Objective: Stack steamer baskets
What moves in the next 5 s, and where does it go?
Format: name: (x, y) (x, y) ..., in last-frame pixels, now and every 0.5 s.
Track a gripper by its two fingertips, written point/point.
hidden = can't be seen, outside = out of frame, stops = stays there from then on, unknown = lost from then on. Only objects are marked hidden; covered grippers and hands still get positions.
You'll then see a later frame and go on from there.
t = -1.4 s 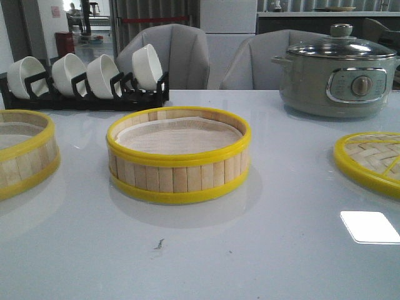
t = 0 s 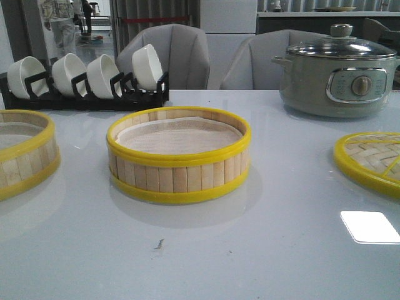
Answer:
bamboo steamer basket with yellow rims: (23, 154) (23, 154) (23, 154) (23, 154) (29, 128) (63, 111) (111, 114) (160, 116) (174, 118) (178, 120) (178, 120)
left gripper: outside (18, 117)/(58, 117) (21, 133)/(61, 136) (32, 147)/(56, 152) (54, 112)/(69, 118) (99, 91)/(114, 97) (156, 99)/(171, 105) (212, 106)/(228, 113) (228, 112)/(245, 118) (233, 117)/(249, 122) (236, 90)/(258, 95)

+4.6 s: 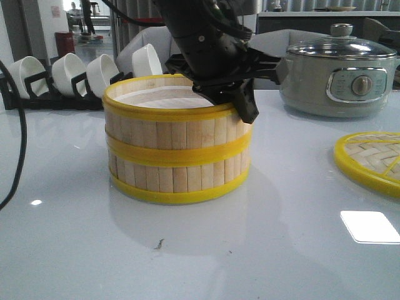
left gripper: (233, 117)/(249, 122) (237, 84)/(261, 89) (241, 51)/(272, 55) outside outside outside outside outside outside outside outside

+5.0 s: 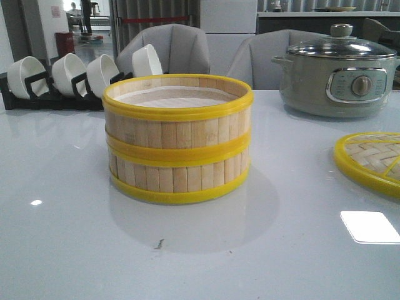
woven steamer lid with yellow rim: (376, 163) (376, 163) (376, 163) (376, 163) (376, 163) (376, 163) (376, 163) (376, 163) (376, 164) (376, 164) (337, 107)
right gripper: outside outside outside outside outside (398, 140)/(399, 140) (398, 140)/(399, 140) (398, 140)/(399, 140) (399, 141)/(399, 141) (399, 141)/(399, 141) (347, 82)/(356, 82)

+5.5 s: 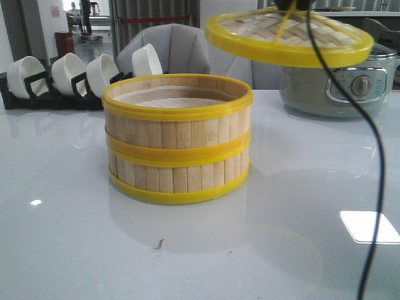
woven steamer lid with yellow rim: (289, 37) (180, 70) (175, 84) (179, 86) stops
right gripper: (283, 9)/(302, 10) (177, 44)/(195, 44) (168, 60)/(186, 60) (173, 62)/(191, 61) (170, 61)/(193, 59) (164, 30)/(198, 29) outside outside outside outside outside

